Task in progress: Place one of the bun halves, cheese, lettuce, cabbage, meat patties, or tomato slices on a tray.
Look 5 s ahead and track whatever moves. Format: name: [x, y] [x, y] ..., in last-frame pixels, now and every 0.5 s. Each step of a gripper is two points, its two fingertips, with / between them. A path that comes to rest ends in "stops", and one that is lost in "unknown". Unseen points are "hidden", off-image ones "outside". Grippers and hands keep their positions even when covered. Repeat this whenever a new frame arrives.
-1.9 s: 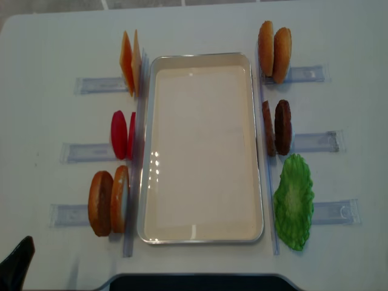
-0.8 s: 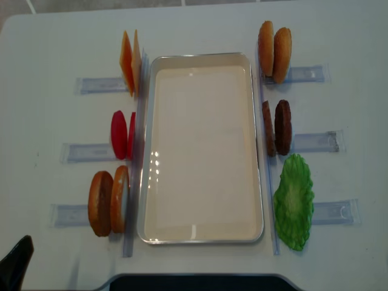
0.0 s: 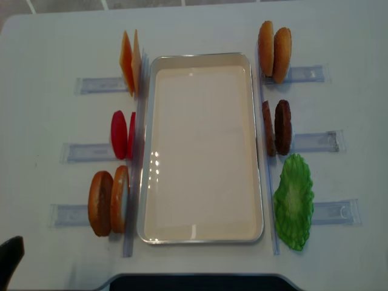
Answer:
robot's left gripper: outside/[26, 230] outside/[21, 189] outside/[33, 147] [7, 138]/[47, 131] [16, 141]/[56, 134] [71, 150]/[112, 143] [90, 173]/[131, 166] [97, 180]/[136, 174] [102, 186]/[140, 182] [102, 188]/[140, 185] [106, 191]/[142, 190]

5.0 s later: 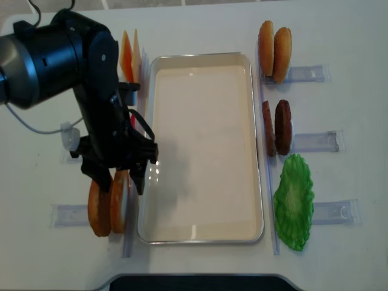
bun half with white cut face: [120, 199] [121, 199] [121, 197] [122, 194] [123, 189] [125, 184] [150, 177] [180, 169] [206, 162] [207, 166] [207, 170]
robot's left gripper: [106, 191]/[142, 190] [117, 194]/[137, 194] [120, 194]/[130, 194] [120, 190]/[129, 190] [122, 184]/[131, 183] [122, 177]/[131, 176] [157, 153]/[165, 151] [189, 154]/[196, 152] [212, 153]/[219, 150] [216, 158]/[223, 155] [211, 159]/[217, 157]

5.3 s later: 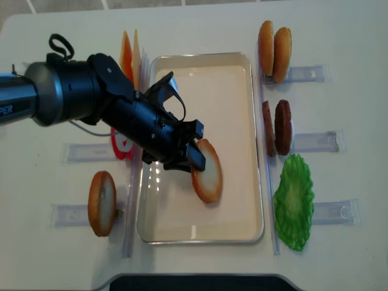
bun half with white cut face: [207, 171] [203, 175] [199, 181] [197, 184] stops
robot's left gripper: [211, 165]/[217, 162] [204, 170]/[222, 162] [189, 182]/[220, 170] [168, 177]/[203, 168] [131, 151]/[170, 148] [110, 140]/[151, 139] [55, 126]/[94, 123] [16, 126]/[56, 123] outside/[40, 129] outside/[31, 195] outside/[32, 219]

